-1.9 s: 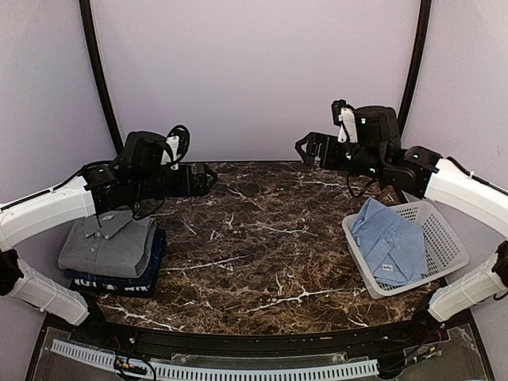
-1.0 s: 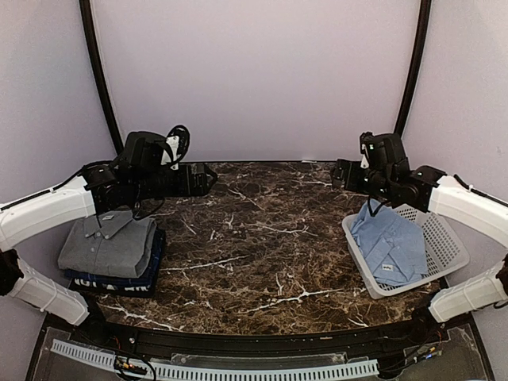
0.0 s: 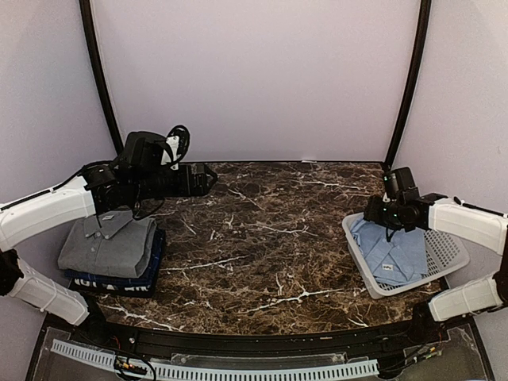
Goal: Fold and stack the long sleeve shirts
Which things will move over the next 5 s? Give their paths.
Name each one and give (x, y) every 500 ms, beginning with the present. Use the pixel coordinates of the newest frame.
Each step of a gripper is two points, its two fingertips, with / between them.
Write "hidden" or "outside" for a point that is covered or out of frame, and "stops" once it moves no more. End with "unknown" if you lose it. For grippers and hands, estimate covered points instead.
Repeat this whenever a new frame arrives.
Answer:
light blue long sleeve shirt: (390, 248) (391, 244) (383, 202) (351, 158) (280, 170) (267, 189) (257, 221) (242, 235) stops
robot's left gripper: (187, 179)/(216, 177) (186, 178)/(215, 175) (186, 178)/(216, 176) (186, 178)/(216, 176) (185, 180)/(214, 178) (211, 191)/(231, 195) (208, 187)/(230, 190) (199, 195)/(224, 197) (215, 235)/(238, 237) (220, 261)/(238, 263) (224, 260)/(232, 261)
robot's right gripper: (366, 210)/(382, 216) (379, 209)/(379, 209) (387, 163)/(387, 163) (356, 111)/(356, 111) (271, 110)/(272, 110) (267, 152)/(267, 152) (244, 199)/(249, 199) (240, 198)/(261, 196) (266, 236)/(281, 232) (263, 246)/(276, 243) (266, 251)/(277, 249)

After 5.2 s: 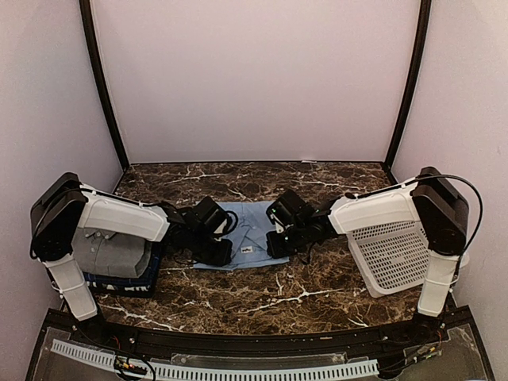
light blue long sleeve shirt: (241, 235) (241, 234) (240, 227) (237, 219) (237, 215) (243, 222) (253, 237) (253, 237) (253, 237) (256, 236) (256, 234)
robot's left gripper: (227, 260)/(229, 260) (227, 228)/(228, 228) (221, 189)/(221, 189) (220, 166)/(220, 166) (219, 157)/(219, 156) (219, 155)/(229, 151) (213, 162)/(227, 156) (220, 199)/(229, 195) (232, 231)/(240, 229) (237, 247)/(246, 246) (222, 229)/(232, 228)
robot's right gripper: (269, 252)/(273, 251) (266, 233)/(266, 233) (250, 196)/(265, 194) (254, 226)/(270, 222) (251, 247)/(265, 242) (260, 270)/(276, 266) (273, 280)/(288, 276) (279, 225)/(291, 225) (273, 210)/(282, 211) (279, 203)/(288, 204) (285, 204)/(296, 204)

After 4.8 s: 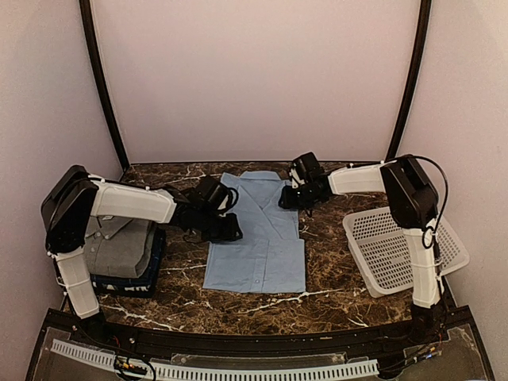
light blue long sleeve shirt: (256, 234) (256, 234) (256, 234) (256, 234) (256, 235) (255, 245) (254, 255) (252, 266) (252, 270) (256, 268) (266, 258)
robot's left gripper: (231, 236)/(240, 235) (211, 238)/(221, 236) (212, 242)/(222, 240) (216, 244)/(222, 243) (223, 239)/(224, 239) (229, 236)/(229, 236) (213, 299)/(213, 299) (190, 320)/(200, 317) (212, 275)/(223, 274) (231, 271)/(242, 270) (251, 254)/(261, 251)
robot's right gripper: (280, 204)/(290, 204) (291, 227)/(303, 226) (300, 246)/(312, 245) (296, 245)/(307, 245) (298, 242)/(300, 241) (291, 231)/(291, 231) (288, 301)/(288, 301) (294, 332)/(298, 330) (285, 282)/(297, 279) (274, 265)/(286, 263) (291, 250)/(301, 249)

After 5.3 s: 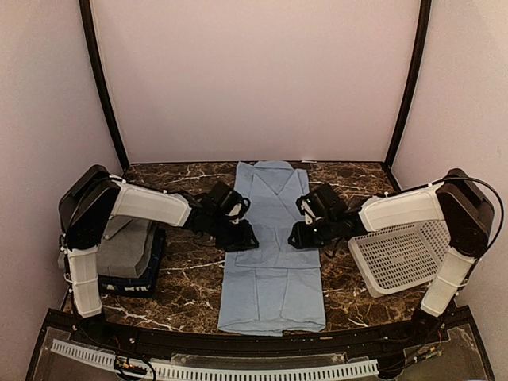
light blue long sleeve shirt: (272, 252) (272, 252) (272, 252) (272, 252) (272, 251) (270, 250) (268, 249) (264, 245) (260, 241) (253, 240) (248, 242)
robot's left gripper: (247, 248)/(257, 245) (233, 224)/(245, 222) (237, 233)/(247, 231) (244, 231)/(250, 230) (248, 229)/(249, 229) (238, 196)/(238, 196) (201, 168)/(201, 167) (156, 133)/(156, 133) (125, 112)/(125, 112) (110, 102)/(111, 102) (134, 121)/(134, 121)
robot's right gripper: (289, 241)/(300, 241) (292, 229)/(305, 228) (293, 233)/(306, 232) (292, 244)/(305, 243) stops

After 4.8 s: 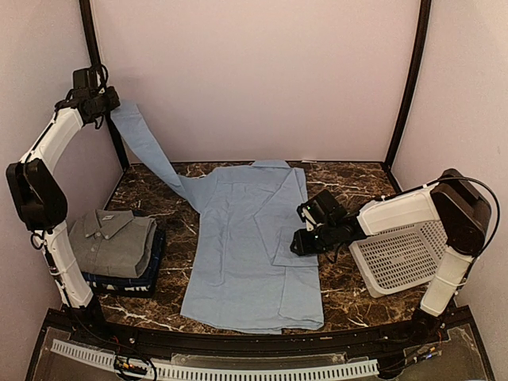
light blue long sleeve shirt: (248, 240) (249, 244) (249, 246) (249, 246) (248, 247) (243, 248) (236, 249) stops
robot's left gripper: (113, 101)/(113, 101) (157, 163)/(158, 162) (148, 176)/(163, 167) (192, 194)/(210, 186) (215, 222)/(230, 213) (199, 232)/(215, 223) (190, 231)/(205, 221) stops
robot's right gripper: (291, 249)/(304, 247) (290, 237)/(304, 235) (286, 210)/(315, 202) (283, 228)/(305, 220) (277, 235)/(295, 227) (273, 237)/(290, 230) (272, 237)/(280, 235) (263, 232)/(278, 227) (266, 238)/(282, 232) (274, 235)/(277, 234) (280, 218)/(280, 217)

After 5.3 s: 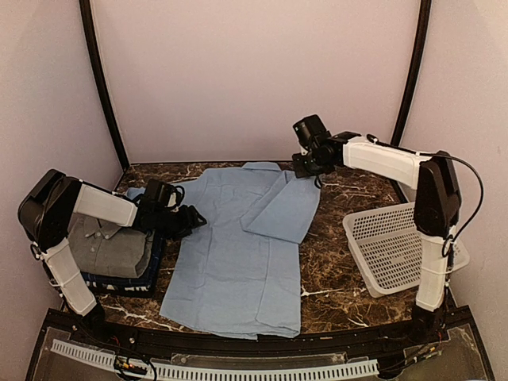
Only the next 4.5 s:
light blue long sleeve shirt: (237, 248) (240, 243) (250, 241) (256, 243) (255, 246) stops
robot's left gripper: (191, 232)/(205, 222) (191, 232)/(205, 222) (190, 232)/(205, 223) (190, 232)/(204, 223) (189, 232)/(204, 223) (193, 224)/(209, 215) (205, 216)/(221, 208) (214, 215)/(230, 209) (216, 217)/(232, 211) (217, 220)/(233, 213)
robot's right gripper: (306, 168)/(306, 168) (364, 112)/(364, 112) (397, 96)/(398, 96) (383, 106)/(384, 106) (345, 139)/(346, 139) (336, 155)/(336, 156) (284, 183)/(292, 178) (295, 193)/(312, 189) (302, 198)/(323, 199) (296, 221)/(317, 224)

